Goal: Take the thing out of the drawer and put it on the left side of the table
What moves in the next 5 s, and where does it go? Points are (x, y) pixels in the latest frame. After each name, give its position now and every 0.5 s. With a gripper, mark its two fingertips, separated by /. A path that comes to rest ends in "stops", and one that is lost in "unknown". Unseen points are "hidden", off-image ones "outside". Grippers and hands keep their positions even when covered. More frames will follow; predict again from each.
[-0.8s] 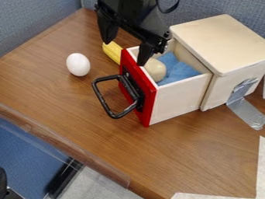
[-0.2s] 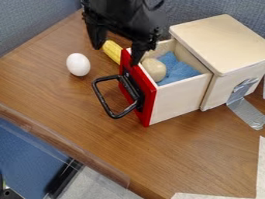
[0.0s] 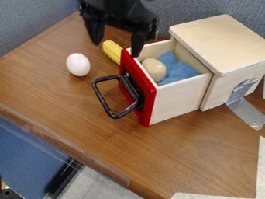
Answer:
beige potato: (153, 70) (153, 70) (153, 70) (153, 70) (153, 70) (150, 72) (150, 66) (147, 37) (119, 18) (86, 9) (65, 9)
black robot gripper: (96, 44)/(135, 56) (120, 41)/(156, 50) (127, 51)/(161, 62) (137, 60)/(169, 68) (142, 61)/(172, 68) (138, 69)/(165, 78) (136, 66)/(165, 73) (131, 38)/(163, 43) (103, 20)/(133, 24) (72, 10)/(99, 14) (52, 12)/(77, 15)

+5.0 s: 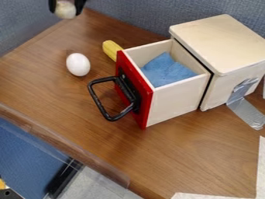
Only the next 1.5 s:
beige potato: (65, 9) (66, 17) (67, 25) (67, 31)
black robot gripper: (52, 12)/(77, 15) (50, 8)/(78, 11) (47, 3)/(79, 7) (46, 0)/(80, 4)

